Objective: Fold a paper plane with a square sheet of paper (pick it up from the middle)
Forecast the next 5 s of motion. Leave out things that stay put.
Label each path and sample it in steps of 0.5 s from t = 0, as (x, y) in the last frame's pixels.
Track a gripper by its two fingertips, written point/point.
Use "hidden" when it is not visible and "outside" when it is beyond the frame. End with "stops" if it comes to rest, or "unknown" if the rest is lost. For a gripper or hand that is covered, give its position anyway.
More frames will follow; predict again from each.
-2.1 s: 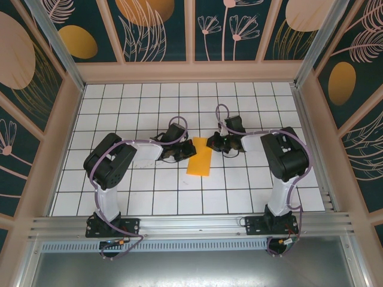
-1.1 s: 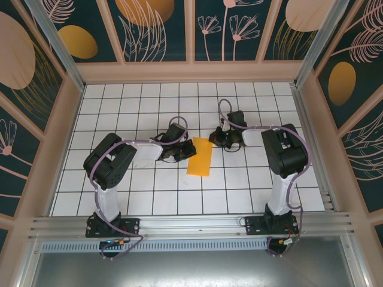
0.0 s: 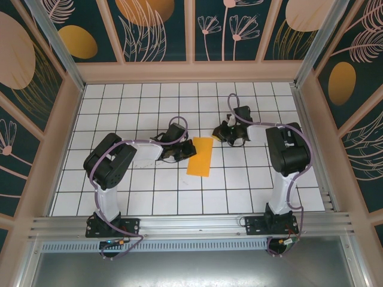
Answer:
robot's left gripper: (195, 153)/(195, 153) (195, 153)/(195, 153) (195, 153)/(195, 153) (195, 153)/(195, 153) (195, 153)/(195, 153) (194, 153)/(195, 153) (188, 152)/(190, 151) (177, 153)/(182, 150) (177, 152)/(182, 149) (180, 158)/(187, 153) (183, 158)/(189, 153)
robot's right gripper: (212, 135)/(212, 135) (210, 135)/(210, 135) (212, 135)/(212, 135) (205, 165)/(205, 165) (206, 173)/(206, 173) (205, 174)/(205, 174) (210, 160)/(210, 161) (208, 158)/(209, 158) (207, 160)/(208, 161) (205, 158)/(207, 159) (207, 162)/(208, 162)

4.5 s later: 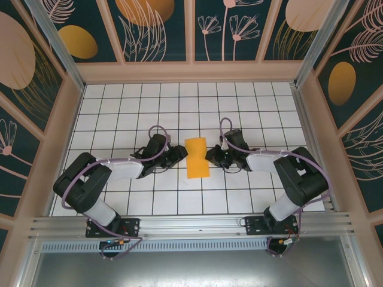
robot's left gripper: (180, 158)/(187, 153) (183, 158)/(189, 153) (186, 158)/(192, 153) (187, 160)/(193, 155) (185, 157)/(192, 152) (186, 158)/(192, 153) (189, 158)/(193, 154) (191, 155)/(196, 151) (193, 153)/(194, 153) (189, 152)/(189, 152) (188, 152)/(188, 152)
robot's right gripper: (205, 158)/(207, 159) (207, 162)/(208, 162) (207, 162)/(208, 162) (207, 162)/(208, 162) (208, 162)/(208, 162) (208, 162)/(208, 162) (207, 162)/(208, 162) (207, 162)/(208, 162) (207, 161)/(208, 162) (209, 150)/(213, 153) (191, 160)/(199, 158)

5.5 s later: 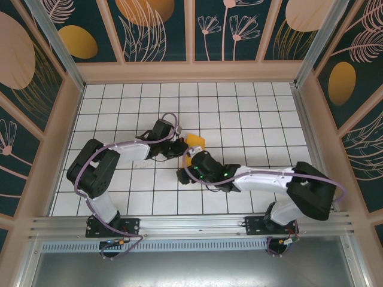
robot's left gripper: (189, 151)/(189, 151) (189, 151)/(189, 151) (189, 151)/(189, 151) (181, 150)/(188, 148) (174, 156)/(176, 154) (185, 161)/(186, 161) (186, 165)/(187, 165) stops
robot's right gripper: (180, 172)/(196, 165) (179, 175)/(191, 168) (185, 171)/(189, 169) (188, 169)/(188, 169) (194, 165)/(194, 165) (196, 166)/(196, 166) (198, 164)/(198, 164) (203, 164)/(203, 164) (201, 161)/(201, 161) stops

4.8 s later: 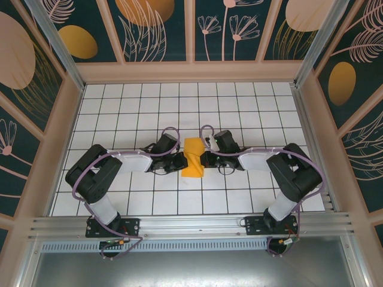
robot's left gripper: (186, 165)/(186, 165) (186, 165)/(187, 165) (186, 165)/(186, 165) (185, 165)/(187, 165) (186, 158)/(187, 157) (191, 152)/(193, 150) (191, 156)/(194, 154) (191, 156)/(194, 154) (190, 155)/(193, 153) (185, 163)/(186, 162) (186, 165)/(187, 164)

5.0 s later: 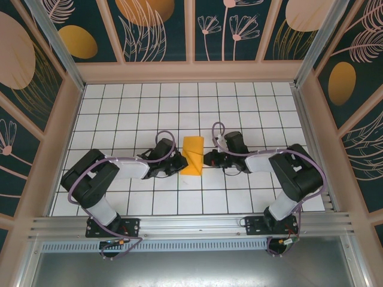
robot's left gripper: (186, 165)/(187, 164) (183, 166)/(184, 165) (183, 166)/(184, 165) (183, 165)/(184, 165) (183, 165)/(184, 165) (181, 166)/(182, 166) (179, 166)/(180, 166) (179, 166)/(180, 166) (179, 166)/(180, 166) (179, 166)/(180, 166) (180, 154)/(182, 154)
robot's right gripper: (202, 161)/(202, 161) (201, 159)/(201, 159) (200, 159)/(200, 159) (200, 158)/(200, 158) (200, 158)/(200, 158) (196, 163)/(196, 163) (194, 158)/(195, 158) stops

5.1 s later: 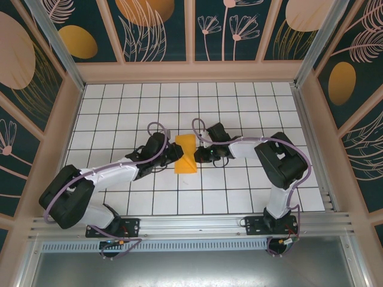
robot's left gripper: (181, 151)/(182, 151) (186, 151)/(186, 151) (187, 156)/(187, 156) (187, 156)/(187, 156) (187, 156)/(187, 156) (187, 156)/(187, 156) (187, 156)/(187, 156) (188, 157)/(188, 157) (188, 157)/(189, 157) (188, 157)/(189, 157) (190, 154)/(192, 153)
robot's right gripper: (195, 159)/(195, 159) (195, 159)/(195, 159) (195, 159)/(195, 159) (197, 151)/(200, 152) (189, 161)/(189, 161) (190, 166)/(190, 166) (191, 168)/(191, 168) (193, 170)/(193, 170) (199, 176)/(199, 176) (192, 168)/(193, 168) (193, 169)/(193, 169)

